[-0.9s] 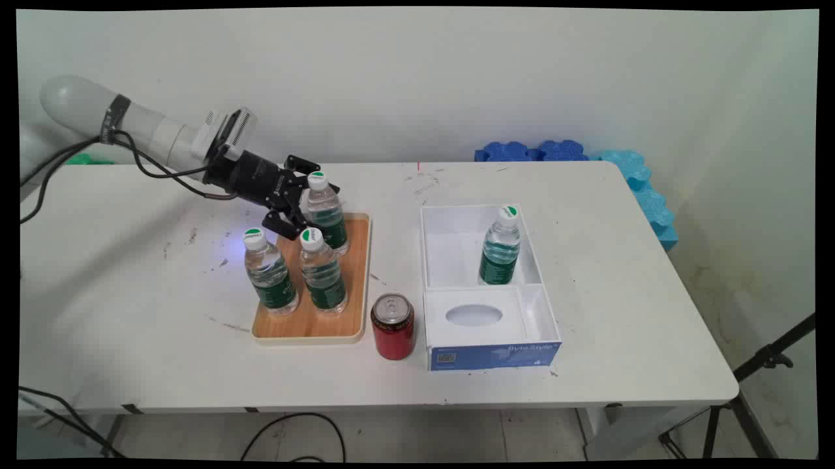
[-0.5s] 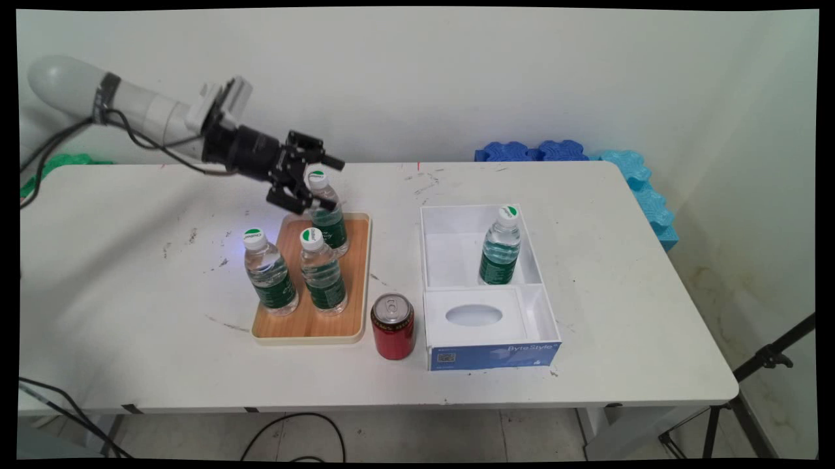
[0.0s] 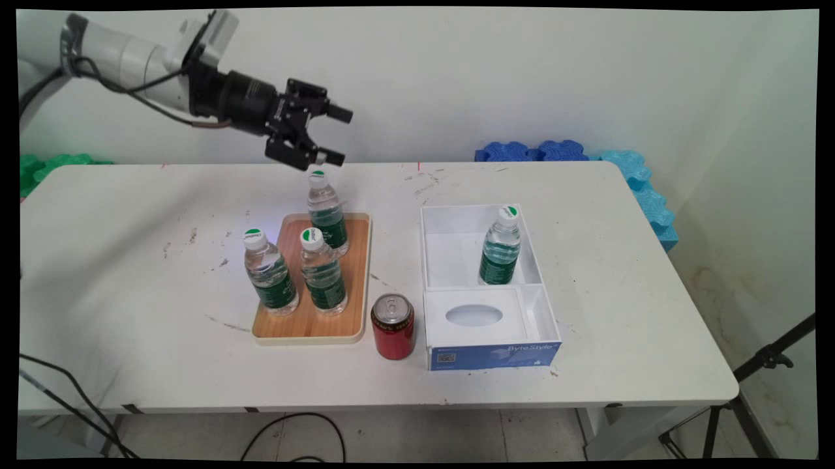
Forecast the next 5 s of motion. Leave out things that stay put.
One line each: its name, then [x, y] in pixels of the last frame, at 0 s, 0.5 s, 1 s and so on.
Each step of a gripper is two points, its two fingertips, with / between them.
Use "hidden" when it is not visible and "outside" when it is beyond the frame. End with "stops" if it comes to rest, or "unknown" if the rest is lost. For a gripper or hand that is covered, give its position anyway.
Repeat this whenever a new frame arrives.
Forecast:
water bottle with green label: [500, 250] [500, 250] [500, 250] [500, 250] [500, 250] [502, 251] [504, 251] [494, 239] [470, 199] [407, 148] [344, 98]
black robot gripper: [343, 160]/[351, 117] [383, 174]/[388, 128] [419, 201]/[420, 158] [454, 230]/[452, 189] [486, 255]/[482, 217] [500, 254]/[495, 223] [511, 253]/[506, 228] [500, 241]/[496, 216] [478, 198]/[473, 173] [410, 146]/[407, 122] [343, 95]/[342, 70]

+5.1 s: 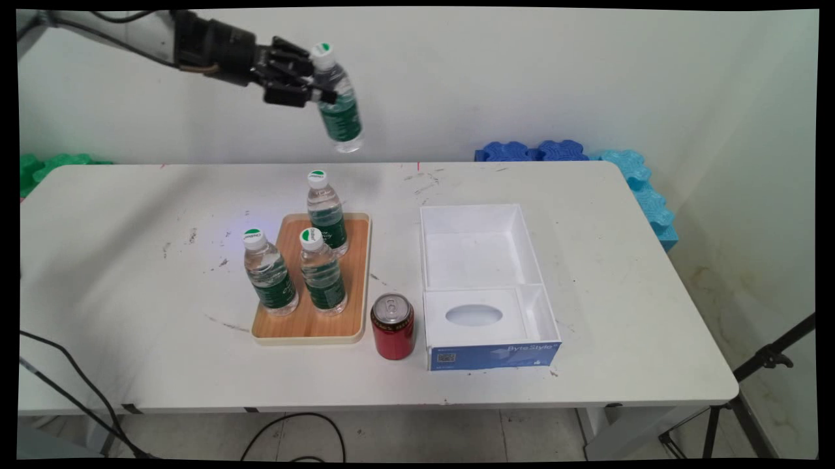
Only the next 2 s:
water bottle with green label: [337, 100] [291, 140] [274, 177] [280, 200] [286, 218]
black robot gripper: [335, 98]/[334, 73] [290, 139]/[291, 114] [271, 175]/[275, 151] [277, 199]/[280, 174] [282, 219]/[286, 191]

